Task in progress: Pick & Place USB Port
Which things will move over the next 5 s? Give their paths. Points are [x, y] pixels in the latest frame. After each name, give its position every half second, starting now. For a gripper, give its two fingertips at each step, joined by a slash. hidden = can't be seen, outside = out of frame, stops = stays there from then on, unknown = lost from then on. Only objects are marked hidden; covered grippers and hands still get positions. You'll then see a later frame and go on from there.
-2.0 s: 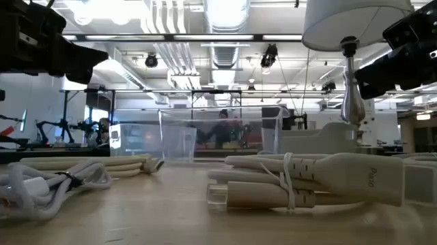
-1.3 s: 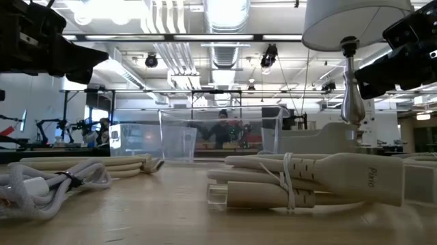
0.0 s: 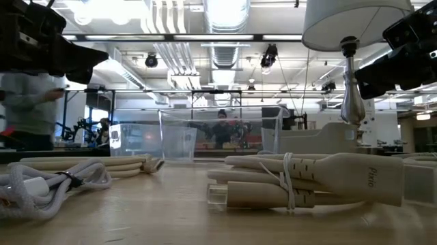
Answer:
robot's left gripper: [106, 62]/[106, 62] [106, 62]/[106, 62] [105, 62]/[105, 62] [106, 61]/[105, 61] [107, 66]/[106, 65] [114, 58]/[107, 50] [126, 60]/[120, 51] [122, 94]/[114, 86] [116, 131]/[109, 129] [109, 163]/[103, 164] [100, 177]/[99, 178]
robot's right gripper: [357, 76]/[357, 76] [357, 76]/[357, 76] [357, 76]/[357, 76] [353, 23]/[353, 23] [344, 18]/[342, 20] [332, 2]/[323, 14] [284, 7]/[277, 19] [254, 23]/[250, 34] [253, 27]/[249, 37] [252, 44]/[249, 51] [252, 43]/[249, 50]

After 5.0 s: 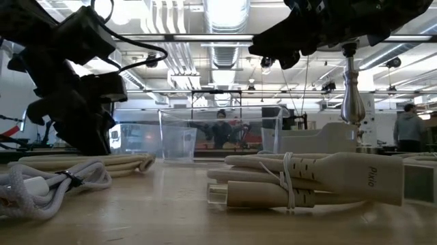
beige coiled cable: [83, 167] [107, 136] [132, 104] [145, 96] [150, 103] [154, 114] [152, 137] [152, 144] stops
robot's left gripper: [100, 177]/[99, 178] [127, 124]/[126, 124] [141, 81]/[141, 81] [152, 50]/[153, 50] [145, 61]/[146, 63] [143, 94]/[144, 95] [144, 119]/[146, 120] [141, 123]/[145, 129] [141, 104]/[145, 108] [144, 90]/[144, 88] [120, 80]/[109, 72]

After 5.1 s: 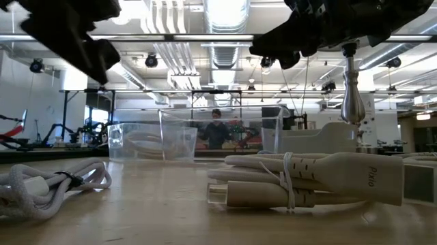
beige coiled cable: hidden hidden hidden hidden hidden [53, 40] [136, 52] [144, 84] [145, 115] [146, 127] [147, 130]
robot's left gripper: [105, 80]/[90, 70] [23, 122]/outside outside outside outside [95, 40]/[89, 38] [133, 36]/[134, 37] [129, 64]/[131, 65] [137, 93]/[139, 95] [138, 109]/[139, 112] [140, 111]/[141, 118]
robot's right gripper: [252, 46]/[250, 51] [250, 38]/[247, 45] [249, 37]/[247, 44] [249, 37]/[247, 44] [249, 37]/[247, 44] [249, 37]/[247, 44] [248, 33]/[246, 40] [251, 29]/[246, 38] stops

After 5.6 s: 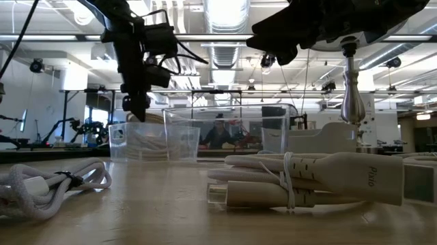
lavender braided USB cable: [51, 188] [51, 188] [51, 188] [51, 188] [51, 188] [49, 188] [98, 170] [173, 108] [217, 57] [225, 91] [223, 127]
robot's left gripper: [142, 106]/[142, 115] [158, 97]/[158, 104] [168, 70]/[162, 70] [145, 65]/[120, 64] [127, 96]/[80, 95] [112, 170]/[54, 180] [87, 184]/[71, 187] [156, 109]/[153, 109] [198, 62]/[198, 62] [210, 104]/[210, 104] [209, 132]/[210, 132]
robot's right gripper: [252, 32]/[247, 44] [255, 41]/[250, 54] [257, 60]/[252, 71] [254, 63]/[248, 73] [253, 62]/[248, 72] [253, 62]/[248, 72] [253, 63]/[248, 72] [253, 62]/[248, 73] [263, 67]/[258, 78] [284, 84]/[277, 94] [289, 90]/[282, 99]

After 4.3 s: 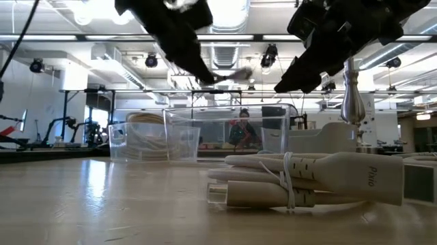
lavender braided USB cable: [225, 77] [224, 113] [223, 149] [223, 151] [223, 154] [222, 156] [220, 156] stops
white bundled USB cable: [304, 164] [304, 164] [304, 164] [304, 164] [304, 164] [304, 164] [304, 164] [302, 164] [298, 150] [283, 122] [262, 89]
white Pixio HDMI cable: [321, 181] [321, 181] [321, 181] [321, 181] [321, 181] [321, 181] [321, 181] [309, 179] [311, 186] [311, 193] [299, 195]
robot's left gripper: [209, 80]/[209, 80] [211, 124]/[211, 125] [208, 141]/[208, 141] [206, 138]/[206, 140] [215, 93]/[216, 94] [202, 50]/[201, 48] [188, 50]/[187, 47] [188, 46]/[187, 43] [188, 47]/[187, 43] stops
robot's right gripper: [282, 81]/[276, 91] [287, 88]/[279, 97] [289, 91]/[282, 100] [290, 91]/[282, 100] [290, 91]/[283, 100] [315, 116]/[304, 125] [293, 151]/[287, 157] [290, 180]/[286, 181] [299, 167]/[297, 169] [273, 120]/[271, 123] [264, 98]/[262, 102]

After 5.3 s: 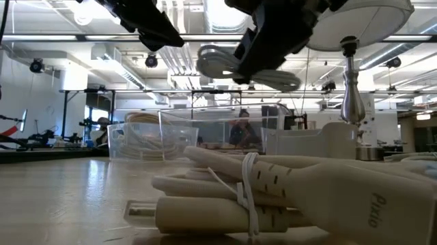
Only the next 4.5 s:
white bundled USB cable: [249, 69] [230, 73] [230, 110] [239, 129] [239, 145] [239, 150] stops
robot's left gripper: [179, 44]/[175, 38] [178, 30]/[174, 24] [173, 24]/[170, 19] [172, 26]/[169, 21] [172, 26]/[169, 21] [172, 27]/[168, 22] [171, 31]/[167, 26] [172, 32]/[168, 28] [176, 25]/[172, 22] [180, 20]/[177, 17]
robot's right gripper: [241, 74]/[238, 78] [223, 79]/[223, 78] [225, 110]/[226, 111] [235, 136]/[235, 136] [234, 141]/[236, 141] [235, 94]/[237, 98] [287, 80]/[288, 89] [427, 79]/[436, 92] outside outside

